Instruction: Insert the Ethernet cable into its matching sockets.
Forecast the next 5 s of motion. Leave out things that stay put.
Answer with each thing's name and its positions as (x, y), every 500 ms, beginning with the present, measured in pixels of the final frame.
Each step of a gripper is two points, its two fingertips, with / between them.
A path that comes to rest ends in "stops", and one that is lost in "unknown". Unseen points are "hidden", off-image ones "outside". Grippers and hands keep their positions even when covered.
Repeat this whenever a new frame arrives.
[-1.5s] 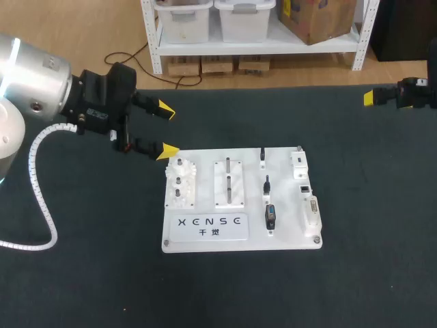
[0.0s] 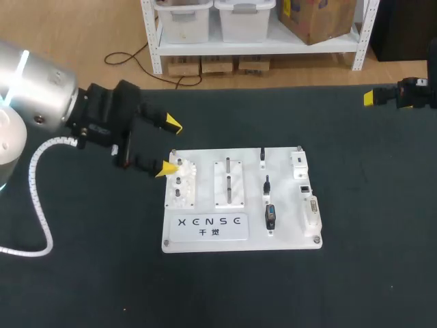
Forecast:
black Ethernet plug: (267, 186) (267, 186) (267, 186) (267, 186) (267, 186) (267, 186) (267, 186) (268, 185) (276, 177) (285, 175) (294, 176)
robot's left gripper: (179, 130)/(176, 167) (181, 151)/(180, 187) (183, 155)/(183, 191) stops
robot's right gripper: (367, 102)/(397, 104) (367, 102)/(397, 104) (362, 104)/(392, 107) (298, 118)/(333, 120) (263, 163)/(303, 162) (250, 184)/(291, 179) (258, 186)/(280, 183) (263, 186)/(272, 185) (267, 178)/(273, 177) (294, 171)/(300, 171) (303, 177)/(309, 176)

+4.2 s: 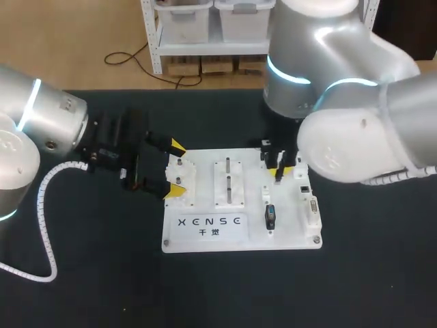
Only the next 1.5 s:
black Ethernet plug: (279, 174) (289, 175) (298, 177) (306, 178)
robot's right gripper: (276, 174)/(282, 173) (300, 174)/(306, 174) (305, 178)/(311, 178) (303, 178)/(309, 178)

